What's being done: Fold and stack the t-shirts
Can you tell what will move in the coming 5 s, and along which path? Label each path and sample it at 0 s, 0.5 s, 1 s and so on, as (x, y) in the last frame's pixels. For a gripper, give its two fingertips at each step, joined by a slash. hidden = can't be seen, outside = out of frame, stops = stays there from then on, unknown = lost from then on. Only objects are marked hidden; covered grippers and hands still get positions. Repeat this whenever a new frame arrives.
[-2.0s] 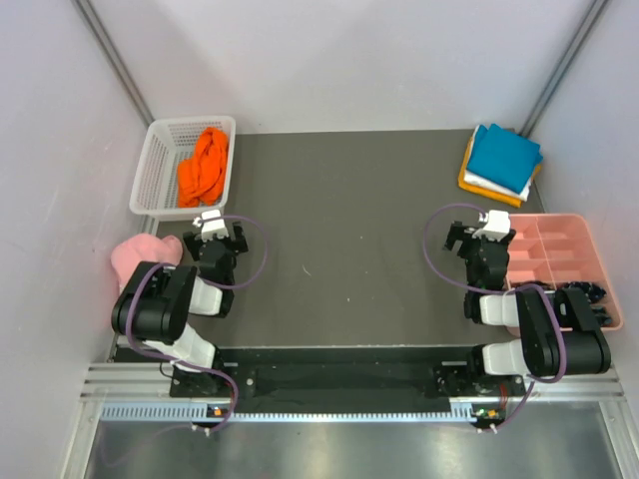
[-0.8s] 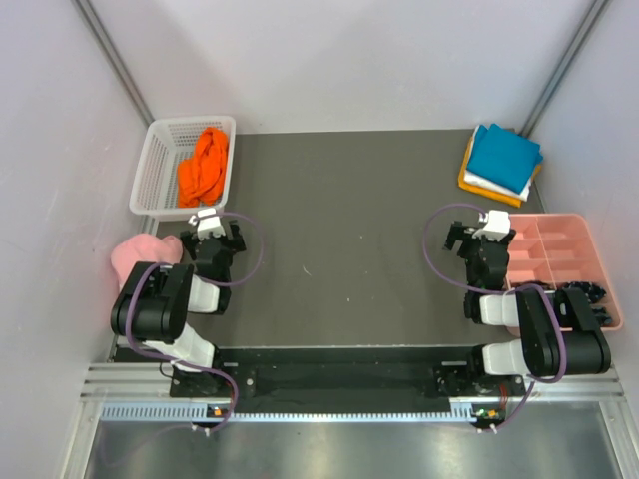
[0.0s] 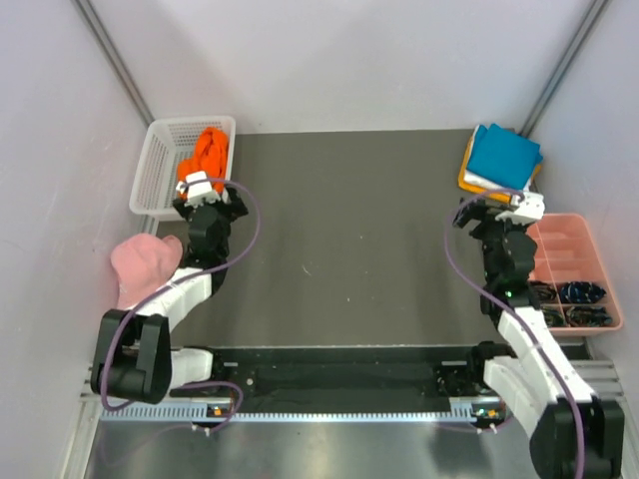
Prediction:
orange t-shirt: (204, 170) (204, 170) (204, 170) (204, 170) (204, 170) (205, 170) (206, 170) (211, 145) (217, 111) (327, 167) (346, 227)
robot's left gripper: (202, 200)/(235, 191) (218, 152)/(255, 147) (188, 114)/(225, 109) (180, 131)/(209, 126) (201, 155)/(226, 151) (206, 158)/(224, 155) (216, 160)/(216, 160) (197, 113)/(197, 113) (204, 53)/(204, 53) (316, 123)/(317, 123) (276, 172)/(310, 175)
robot's right gripper: (465, 197)/(501, 205) (448, 222)/(483, 230) (445, 236)/(479, 246) (445, 245)/(479, 258) (446, 248)/(479, 261) (445, 248)/(478, 262) (445, 249)/(478, 263) (440, 255)/(472, 269) (436, 259)/(468, 272) (436, 258)/(468, 271) (432, 261)/(463, 274)

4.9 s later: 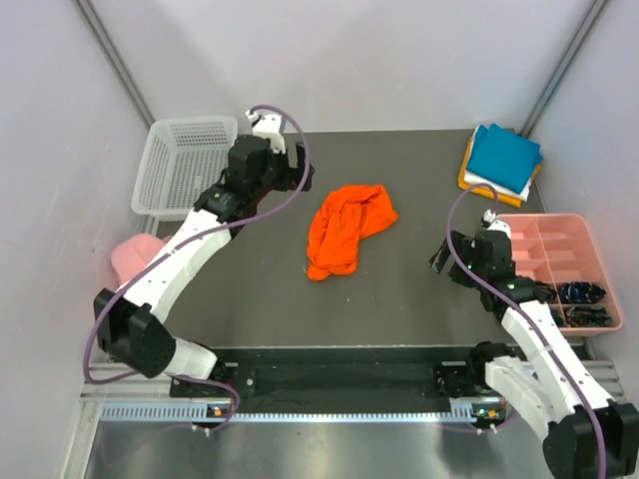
orange t-shirt: (346, 227) (346, 227) (346, 227) (346, 227) (346, 227) (346, 227) (346, 227) (345, 227) (354, 233) (356, 234) (359, 236)
robot's left gripper: (278, 166)/(312, 169) (279, 231)/(310, 232) (280, 242)/(311, 242) (272, 247)/(303, 247) (269, 250)/(300, 250) (267, 251)/(299, 252) (266, 251)/(298, 252) (268, 255)/(300, 255) (277, 258)/(308, 258) (291, 269)/(318, 269) (303, 273)/(322, 273)
robot's right gripper: (433, 260)/(464, 272) (420, 260)/(450, 272) (387, 262)/(419, 267) (360, 250)/(389, 252) (339, 253)/(362, 253) (341, 257)/(350, 257) (347, 258)/(347, 258) (376, 206)/(376, 206) (411, 205)/(411, 205) (415, 211)/(415, 211) (414, 215)/(414, 215)

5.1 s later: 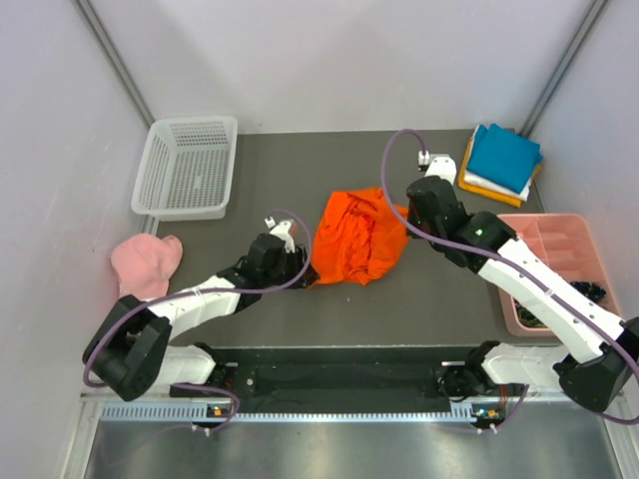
orange t-shirt: (359, 237) (360, 236) (361, 236) (366, 231) (364, 213) (360, 190) (359, 177) (358, 180) (341, 194) (314, 210) (323, 227)
robot's left gripper: (308, 276)/(319, 276) (315, 279)/(317, 279) (316, 276)/(316, 276) (306, 214)/(306, 214) (283, 176)/(283, 176) (254, 126)/(254, 126) (223, 110)/(223, 110) (193, 103)/(193, 103) (169, 115)/(169, 115) (142, 127)/(142, 127) (274, 103)/(274, 103)
robot's right gripper: (414, 216)/(414, 216) (414, 219)/(414, 219) (415, 223)/(415, 223) (434, 218)/(434, 218) (464, 201)/(464, 201) (486, 149)/(486, 149) (510, 133)/(510, 133) (533, 127)/(533, 127) (525, 150)/(525, 150) (498, 175)/(498, 175) (459, 181)/(459, 181)

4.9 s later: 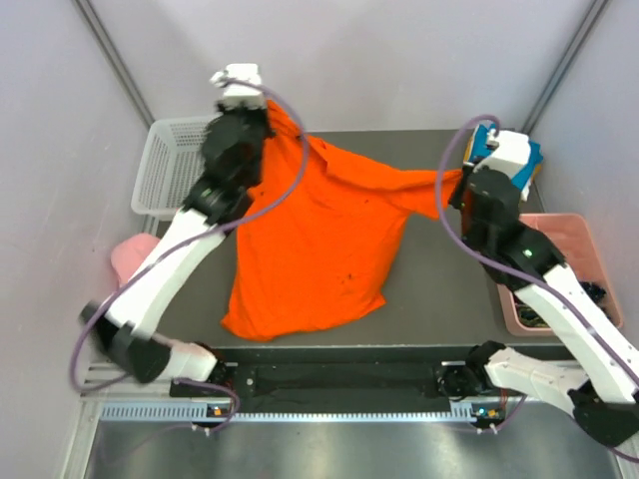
orange t-shirt: (321, 231) (328, 218) stops
robot's left gripper: (253, 94)/(253, 94) (299, 94)/(299, 94) (308, 101)/(308, 101) (284, 116)/(312, 110) (276, 135)/(311, 129) (305, 248)/(338, 258) (323, 267)/(354, 280) (327, 273)/(358, 286) (323, 279)/(354, 292) (324, 288)/(354, 301) (328, 282)/(358, 294)
robot's right gripper: (469, 173)/(469, 173) (444, 188)/(444, 188) (446, 194)/(446, 194) (442, 199)/(442, 199) (441, 199)/(441, 199) (437, 196)/(437, 196) (452, 191)/(452, 191) (454, 180)/(454, 180) (442, 149)/(465, 152) (455, 161)/(482, 171) (450, 191)/(480, 202)

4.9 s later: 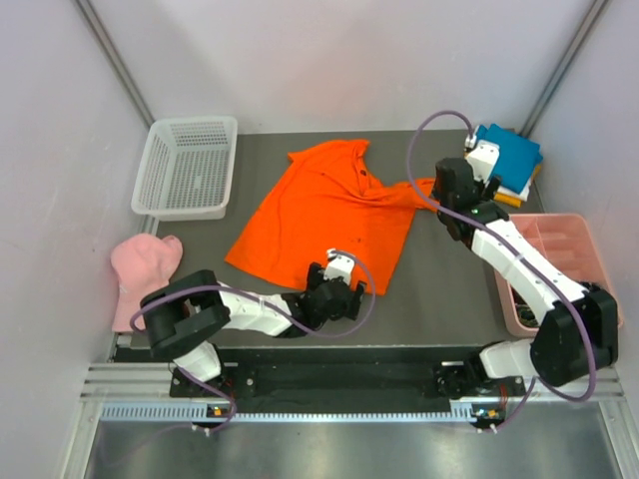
orange t-shirt: (329, 222) (329, 217) (329, 216) (326, 210) (322, 214) (326, 221) (320, 223) (312, 224) (308, 225) (301, 227) (299, 228)
robot's left gripper: (327, 285)/(357, 297) (314, 268)/(343, 274) (322, 265)/(322, 265) (309, 245)/(309, 245) (295, 261)/(295, 261) (263, 243)/(263, 243) (239, 239)/(239, 239) (216, 227)/(216, 227) (211, 226)/(211, 226) (193, 222)/(193, 222) (195, 222)/(195, 222)
robot's right gripper: (449, 186)/(478, 196) (448, 199)/(478, 210) (444, 203)/(473, 213) (432, 218)/(461, 226) (415, 228)/(443, 235) (410, 223)/(438, 229) (415, 249)/(443, 253) (406, 265)/(434, 263) (383, 280)/(408, 274) (379, 283)/(402, 278) (370, 290)/(391, 284)

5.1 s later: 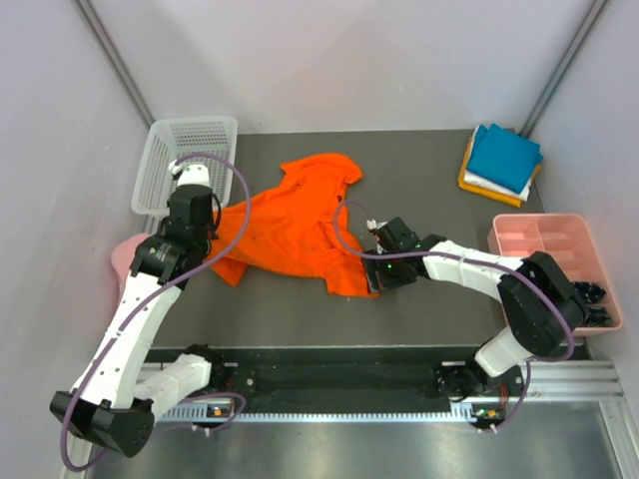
orange t-shirt: (299, 228) (299, 228) (299, 229) (301, 228) (314, 228) (349, 234) (355, 230) stops
robot's left gripper: (195, 222)/(195, 222) (197, 222)/(197, 222) (198, 223)/(198, 223) (199, 224)/(199, 224) (236, 223)/(236, 223) (275, 229)/(275, 229) (304, 215)/(304, 215) (322, 201)/(322, 201) (291, 200)/(321, 206) (305, 224)/(328, 227) (314, 226)/(334, 227)
robot's right gripper: (370, 291)/(391, 284) (373, 289)/(385, 286) (369, 288)/(379, 285) (373, 285)/(373, 285) (411, 257)/(411, 257) (462, 256)/(463, 256) (465, 252)/(465, 252) (463, 251)/(463, 251) (457, 254)/(457, 254) stops

